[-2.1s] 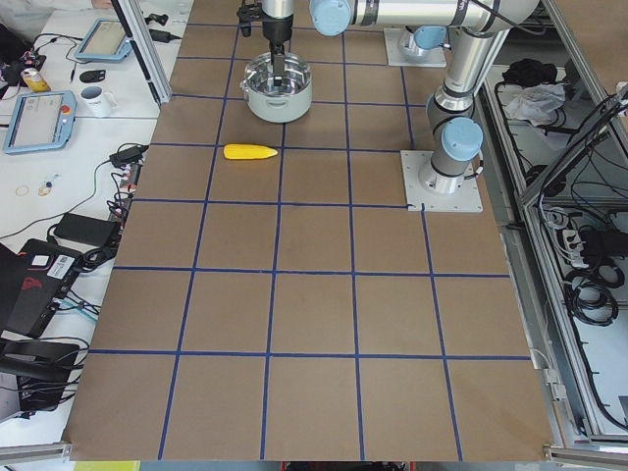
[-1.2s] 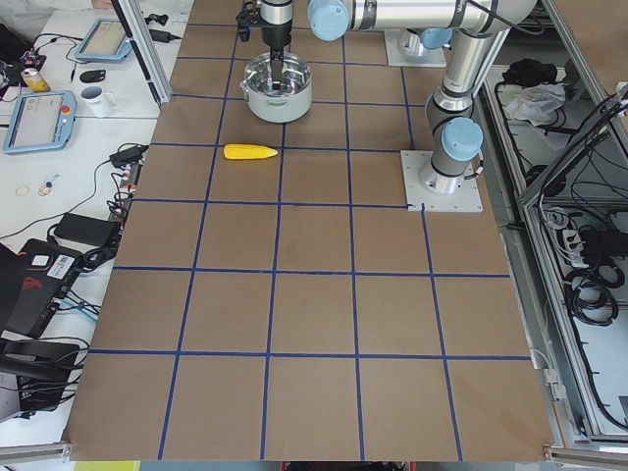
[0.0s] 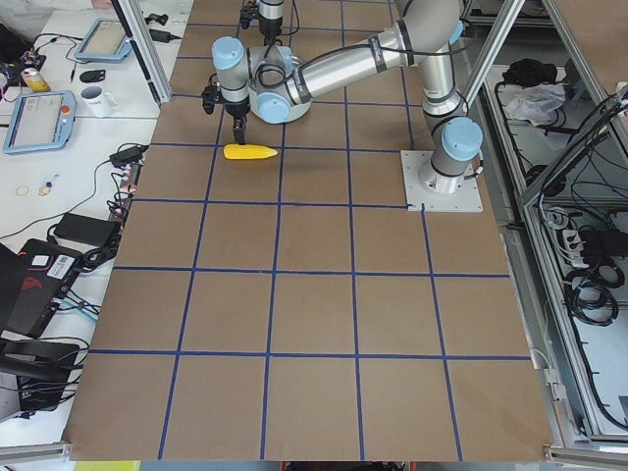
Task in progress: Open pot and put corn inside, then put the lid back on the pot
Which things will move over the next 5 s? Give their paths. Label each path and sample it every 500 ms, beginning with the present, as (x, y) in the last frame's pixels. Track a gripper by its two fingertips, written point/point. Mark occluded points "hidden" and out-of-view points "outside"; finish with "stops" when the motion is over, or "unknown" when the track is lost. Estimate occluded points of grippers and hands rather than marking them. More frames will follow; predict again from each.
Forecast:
yellow corn cob: (249, 152) (249, 152) (249, 152) (249, 152) (249, 153) (248, 153) (253, 124) (259, 91) (267, 85) (275, 82) (283, 79)
robot's left gripper: (243, 144)/(244, 124) (246, 153)/(246, 132) (247, 160)/(247, 140) (249, 163)/(249, 143) (251, 165)/(250, 148) (251, 161)/(250, 151) (257, 144)/(255, 135) (262, 98)/(261, 91) (273, 63)/(274, 57) (282, 75)/(283, 69) (284, 85)/(284, 80)
robot's right gripper: (265, 70)/(269, 55) (271, 71)/(274, 58) (272, 72)/(274, 64) (270, 63)/(272, 56) (271, 14)/(272, 7) outside outside stops

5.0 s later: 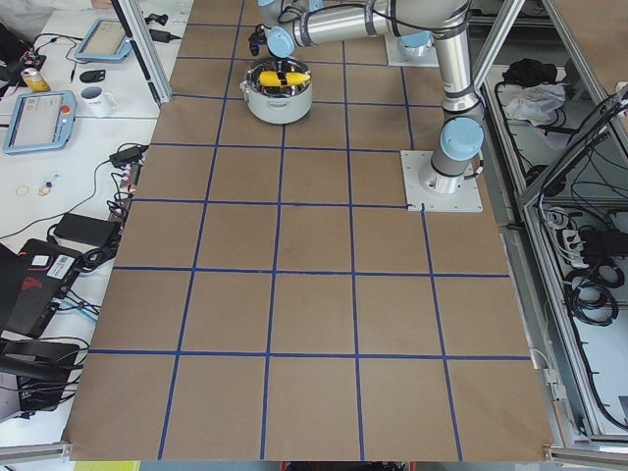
glass pot lid: hidden hidden hidden hidden hidden hidden (272, 50) (275, 65) (275, 69) stops
robot's left gripper: (284, 86)/(284, 80) (283, 91)/(284, 81) (279, 84)/(280, 68) (269, 76)/(271, 59) (262, 87)/(265, 70) (261, 86)/(265, 68) (263, 80)/(267, 61) stops
robot's right gripper: outside outside outside outside outside (264, 14)/(266, 7) (267, 45)/(269, 40) (269, 60)/(271, 54) (269, 65)/(271, 58) stops

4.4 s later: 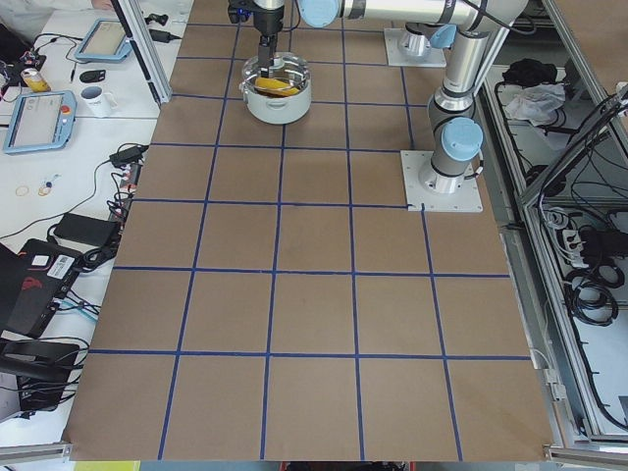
robot's left gripper: (265, 78)/(269, 60) (265, 78)/(268, 60) (265, 78)/(269, 59) (269, 73)/(272, 54) (280, 75)/(280, 56) stops
robot's right gripper: (269, 65)/(272, 59) (270, 66)/(272, 60) (270, 67)/(272, 60) (270, 67)/(272, 61) (269, 68)/(271, 60) (266, 64)/(269, 55) (265, 20)/(266, 11) outside outside stops

